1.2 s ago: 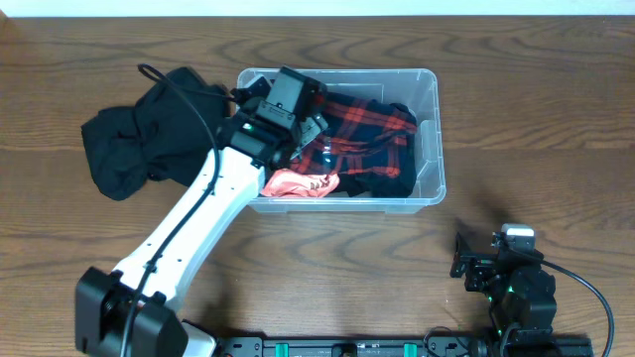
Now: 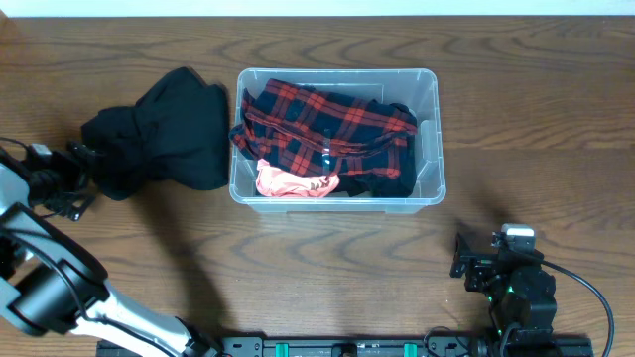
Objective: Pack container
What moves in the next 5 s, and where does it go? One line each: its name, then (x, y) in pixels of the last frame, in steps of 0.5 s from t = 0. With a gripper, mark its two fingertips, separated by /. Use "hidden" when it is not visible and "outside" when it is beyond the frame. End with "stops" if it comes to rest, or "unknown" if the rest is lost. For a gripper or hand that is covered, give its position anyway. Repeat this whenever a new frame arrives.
black garment: (161, 135) (163, 133) (217, 123) (285, 111) (352, 100) (362, 105) (359, 116) (356, 126) stops
left gripper: (87, 150)/(93, 194) (104, 156)/(107, 167) (171, 129)/(173, 135) (251, 94)/(253, 102) (331, 59)/(333, 68) (339, 66)/(341, 85) (328, 83)/(331, 114) (318, 101)/(321, 143) (323, 108)/(339, 134) (325, 114)/(342, 136) (214, 165)/(255, 177)

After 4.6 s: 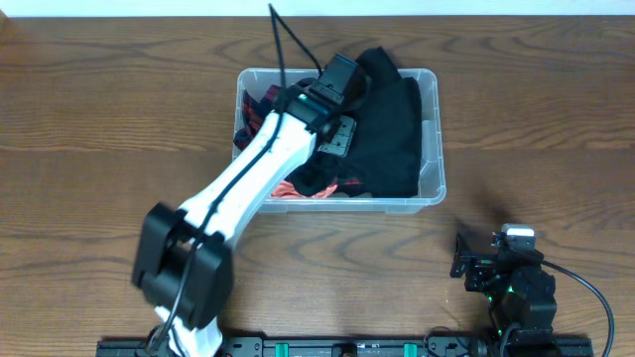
left gripper: (325, 115)/(341, 137) (187, 178)/(234, 188) (76, 230)/(148, 230) (85, 219)/(153, 217) (127, 204)/(186, 200) (162, 218)/(212, 213) (172, 225)/(219, 222) (177, 231)/(222, 230) stops

